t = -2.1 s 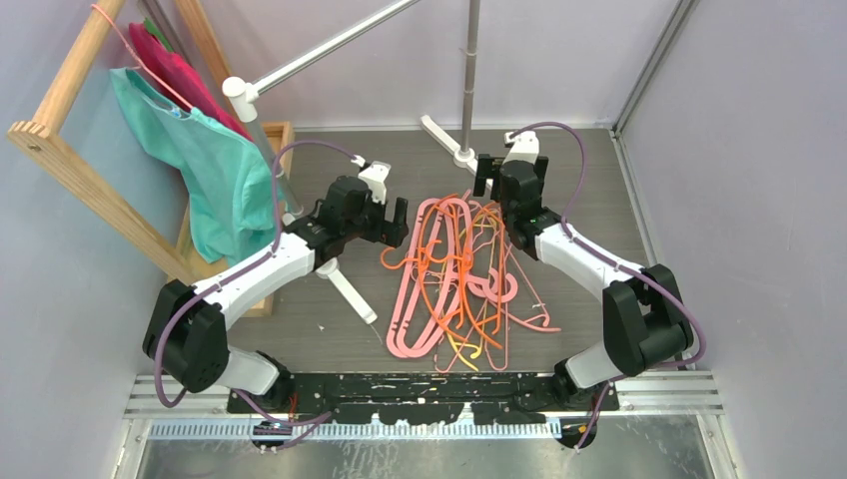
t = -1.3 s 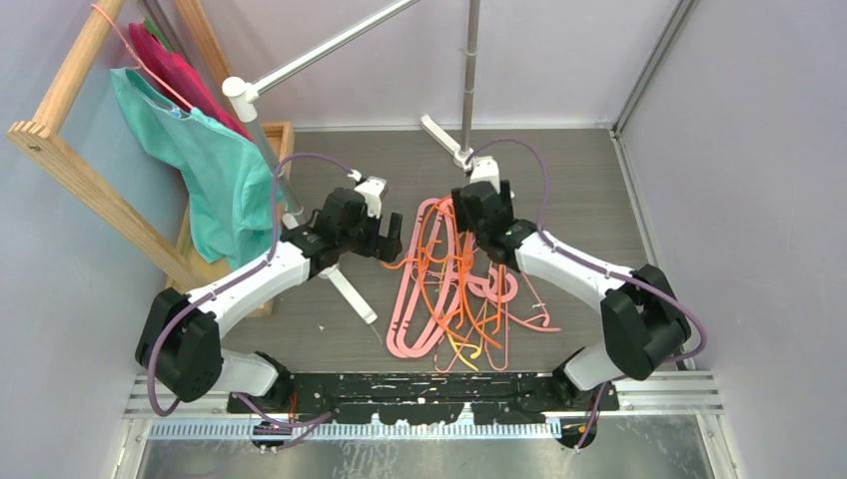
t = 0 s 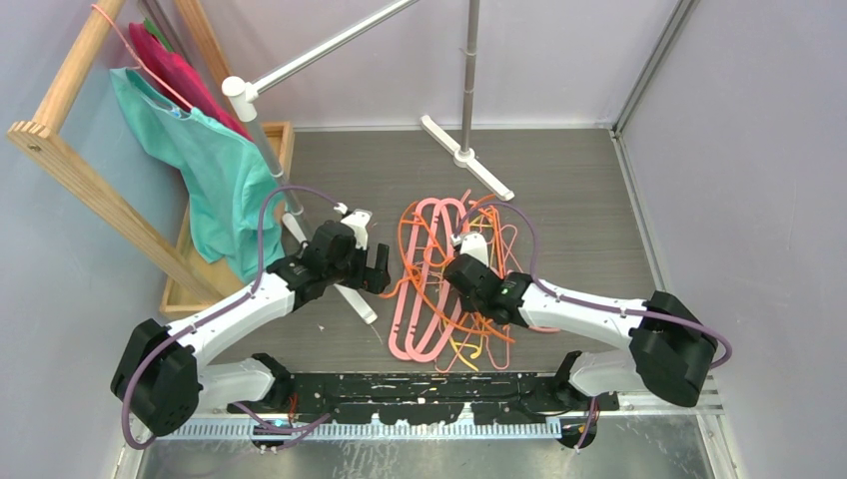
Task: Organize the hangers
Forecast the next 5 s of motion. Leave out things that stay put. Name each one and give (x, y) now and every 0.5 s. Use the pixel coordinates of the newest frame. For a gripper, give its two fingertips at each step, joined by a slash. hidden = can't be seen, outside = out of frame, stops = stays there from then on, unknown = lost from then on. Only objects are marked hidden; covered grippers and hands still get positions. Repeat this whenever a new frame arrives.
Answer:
orange plastic hanger: (472, 267) (482, 244) (410, 113) (381, 102) (386, 88) (399, 70) (433, 54) (410, 44) (440, 56) (418, 67) (420, 70)
robot's right gripper: (468, 295)/(469, 294) (462, 265)/(463, 265) (396, 149)/(398, 149) (374, 140)/(375, 139) (387, 127)/(388, 126) (387, 95)/(388, 95) (432, 72)/(433, 73) (440, 106)/(454, 114) (467, 156)/(495, 156) (433, 304)/(454, 288) (438, 324)/(453, 311)

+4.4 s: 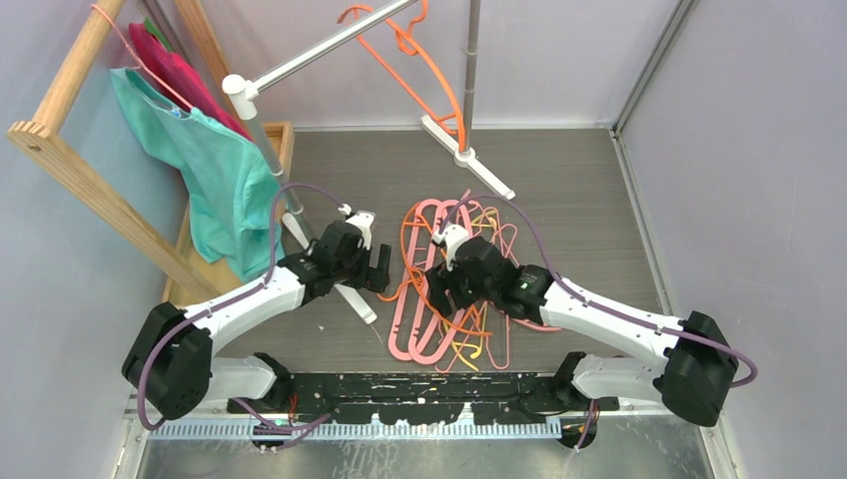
orange plastic hanger: (418, 66) (420, 70) (417, 73) (407, 73) (423, 73) (411, 73) (424, 70) (437, 62) (427, 51) (447, 54) (476, 41)
orange plastic hanger: (438, 271) (438, 271) (442, 266) (456, 232) (432, 203) (409, 196) (388, 179) (363, 134) (354, 104) (396, 86) (431, 71)
robot's right gripper: (433, 299)/(455, 284) (439, 322)/(455, 309) (446, 324)/(447, 323) (457, 285)/(458, 285) (432, 247)/(433, 247) (405, 245)/(406, 245) (401, 236)/(402, 236) (367, 188)/(367, 188) (353, 157)/(353, 157) (394, 124)/(394, 124) (430, 105)/(430, 105)

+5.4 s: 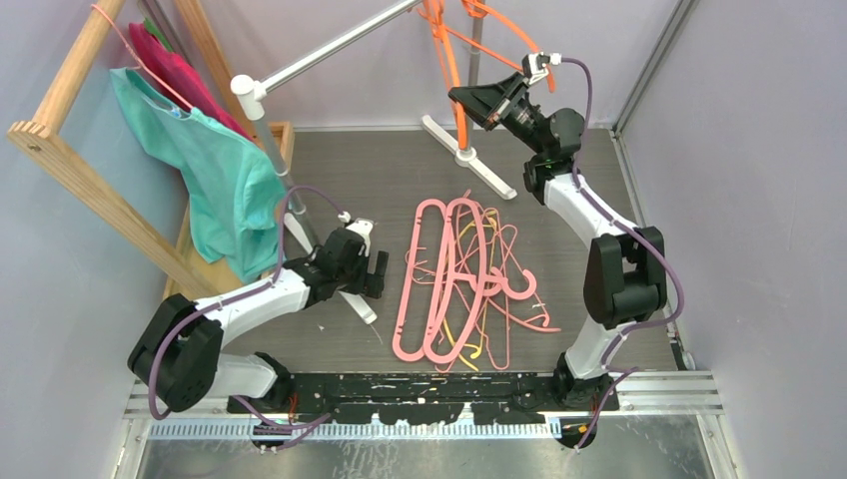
orange plastic hanger: (495, 29) (486, 33) (477, 40) (481, 42) (484, 41) (480, 36) (477, 32) (474, 34) (479, 45) stops
orange plastic hanger: (450, 64) (429, 68) (413, 73) (417, 73) (422, 73) (449, 51) (464, 37) (463, 38) (469, 47) stops
robot's right gripper: (452, 91)/(452, 92) (466, 88)/(467, 99) (480, 99)/(497, 100) (410, 112)/(438, 101) (375, 127)/(403, 115) (462, 110)/(497, 108) (516, 90)/(553, 94) (519, 91)/(555, 94) (474, 125)/(503, 111) (428, 270)/(448, 259) (463, 299)/(486, 297)

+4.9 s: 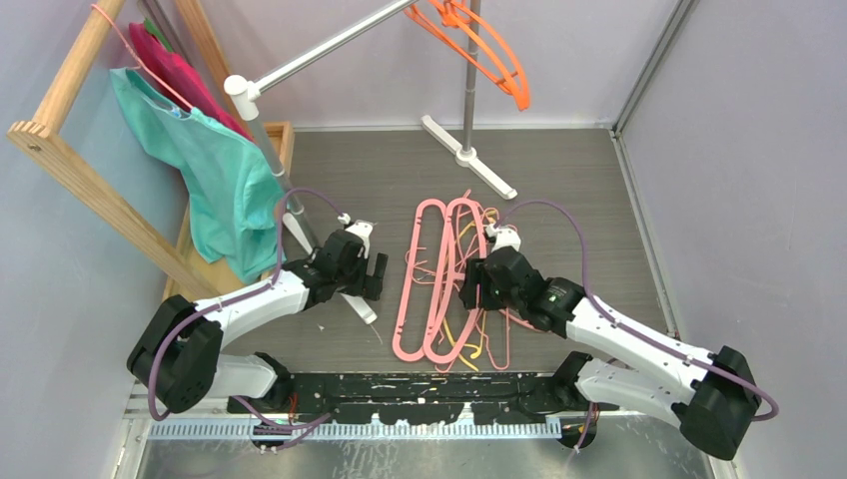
thick pink plastic hanger: (461, 281) (461, 281) (459, 283) (445, 258) (419, 200) (381, 130) (356, 80) (347, 48) (364, 40) (390, 37) (441, 44)
robot's right gripper: (462, 295)/(485, 293) (467, 308)/(489, 307) (478, 305)/(484, 305) (479, 282)/(485, 281) (445, 228)/(452, 226) (419, 157)/(426, 154) (398, 122)/(405, 118) (389, 93)/(395, 89) (395, 82)/(402, 77) (400, 71)/(414, 62) (448, 56)/(464, 52)

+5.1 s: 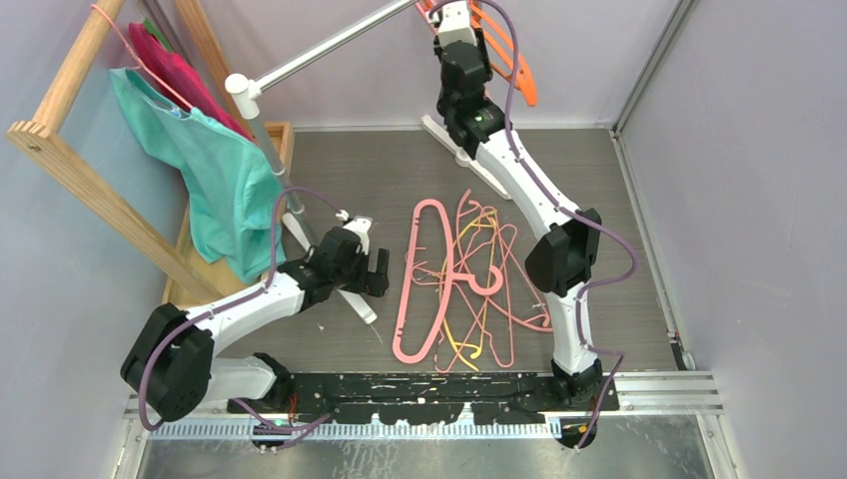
thick pink plastic hanger: (457, 46) (417, 46) (449, 45) (444, 62) (444, 68) (444, 63) (445, 65) (442, 65) (450, 66) stops
thick pink plastic hanger: (431, 281) (431, 281) (431, 281) (431, 281) (431, 281) (431, 281) (432, 283) (425, 281) (416, 227) (388, 130) (365, 63)
robot's right gripper: (463, 53)/(480, 50) (460, 64)/(491, 58) (467, 70)/(515, 62) (422, 148)/(467, 127) (437, 293)/(463, 284) (437, 305)/(461, 304) (438, 314)/(454, 313) (444, 306)/(451, 306) (446, 256)/(454, 254) (431, 160)/(440, 158) (396, 103)/(403, 100)

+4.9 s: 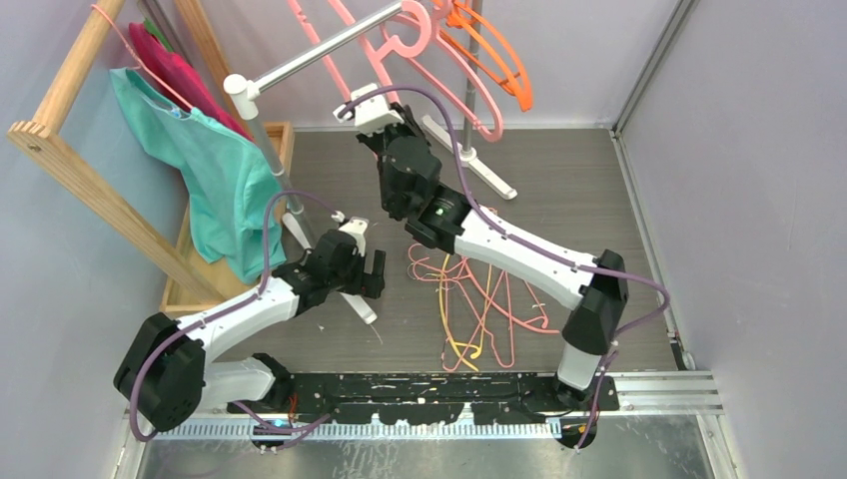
thick pink plastic hanger: (449, 67) (448, 67) (456, 65) (464, 60) (452, 53) (448, 49) (444, 61) (453, 68) (445, 70) stops
thick pink plastic hanger: (364, 65) (375, 50) (402, 48) (431, 52) (411, 58) (434, 58) (429, 69) (440, 74) (435, 74) stops
robot's right gripper: (398, 108)/(406, 105) (396, 81)/(403, 78) (418, 77)/(427, 72) (458, 69)/(473, 63) (454, 81)/(493, 71) (480, 89)/(531, 80) (446, 164)/(489, 148) (466, 289)/(494, 279) (471, 315)/(491, 309) (473, 315)/(474, 315) (465, 294)/(465, 294)

